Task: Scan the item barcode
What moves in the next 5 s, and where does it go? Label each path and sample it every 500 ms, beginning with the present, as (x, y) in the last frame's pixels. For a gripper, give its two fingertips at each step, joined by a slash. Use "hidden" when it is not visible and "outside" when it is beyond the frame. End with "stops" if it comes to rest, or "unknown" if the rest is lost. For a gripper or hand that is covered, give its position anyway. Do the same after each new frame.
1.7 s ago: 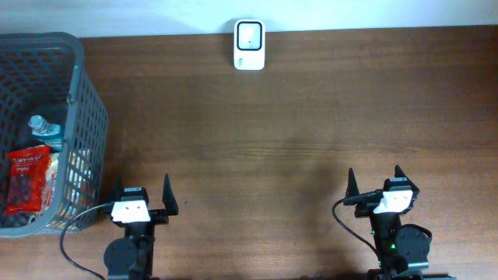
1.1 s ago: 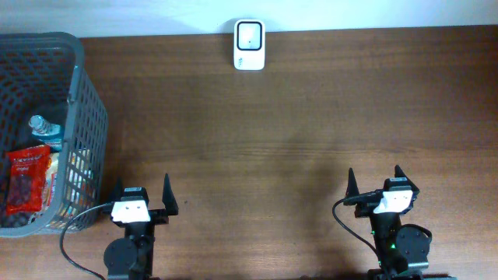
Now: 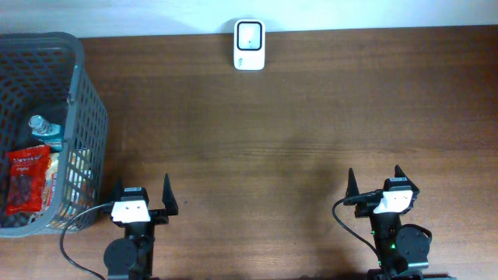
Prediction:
blue mouthwash bottle: (48, 133) (48, 133) (48, 133) (48, 133) (48, 133) (48, 133) (48, 133) (48, 133) (46, 129) (42, 122) (37, 115)
robot's left gripper: (120, 180)/(162, 176) (120, 180)/(162, 176) (168, 175)/(210, 207) (135, 158)/(190, 201) (110, 81)/(162, 88) outside/(6, 61) (12, 149)/(33, 110) (39, 144)/(59, 113) (40, 150)/(59, 119) (42, 138)/(51, 126) (38, 134)/(44, 126)

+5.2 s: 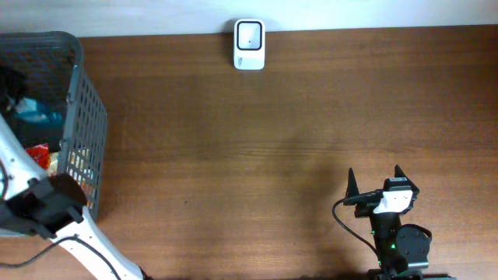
blue mouthwash bottle: (36, 113) (144, 78) (253, 43) (291, 93) (290, 95) (290, 100) (289, 106) stops
robot's left gripper: (19, 111)/(25, 102) (31, 51)/(38, 40) (231, 35)/(241, 31) (286, 82)/(295, 83) (287, 84)/(295, 84) (288, 82)/(298, 83) (287, 83)/(299, 85) (275, 70)/(298, 72) (87, 41)/(136, 20) outside/(27, 98) (23, 175)/(52, 149)

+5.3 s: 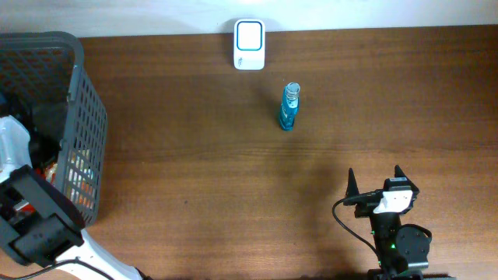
red candy packet: (26, 179) (17, 158) (1, 124) (97, 117) (194, 110) (220, 115) (228, 123) (226, 117) (221, 111) (228, 115) (231, 116)
robot's left gripper: (25, 186)/(55, 165) (41, 176)/(41, 176) outside (77, 49)/(77, 49) (207, 94)/(207, 94) (211, 105)/(232, 106) (229, 137)/(229, 137) (230, 112)/(230, 112) (195, 95)/(195, 95) (213, 121)/(213, 121) (130, 49)/(170, 40)

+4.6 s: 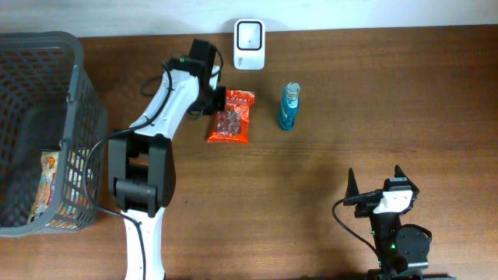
yellow snack bag: (58, 184) (58, 184) (58, 184) (58, 184) (57, 182) (66, 165) (122, 133) (175, 105) (186, 118) stops
robot's left gripper: (214, 113)/(214, 113) (74, 49)/(121, 32) outside/(22, 118) (40, 185)/(65, 156) (58, 186)/(69, 176) (26, 142)/(26, 142) (46, 51)/(46, 51) (173, 89)/(173, 89) (186, 105)/(189, 102) (163, 71)/(200, 57) outside/(34, 58)

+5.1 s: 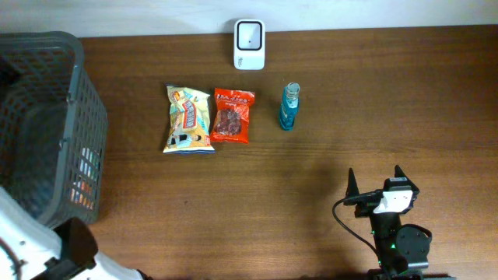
small green tissue pack: (88, 163) (88, 163) (88, 163) (66, 146) (44, 129) (67, 106) (158, 75) (226, 86) (261, 108) (265, 110) (265, 110)
robot's left gripper: outside/(15, 69) (22, 183)/(45, 151) (64, 181)/(84, 159) (75, 185)/(93, 167) (75, 164)/(77, 162) (7, 93)/(8, 92) (146, 57)/(147, 57) (235, 91)/(235, 91) (240, 99)/(270, 95) (67, 59)/(101, 37) (19, 171)/(41, 134)

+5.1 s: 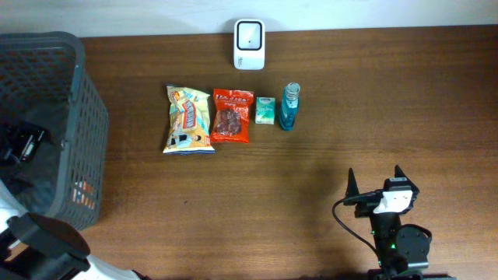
small orange tissue pack: (82, 193) (82, 193) (40, 136) (55, 84) (229, 85) (268, 123) (271, 138) stops
robot's left gripper: (34, 184)/(53, 147) (76, 207)/(90, 173) (78, 184)/(79, 183) (33, 74)/(35, 72) (235, 92)/(238, 91) (235, 95)/(266, 92) (102, 99)/(134, 84) (26, 83)/(26, 83) (75, 73)/(75, 73) (36, 77)/(80, 51) (175, 114)/(217, 111)

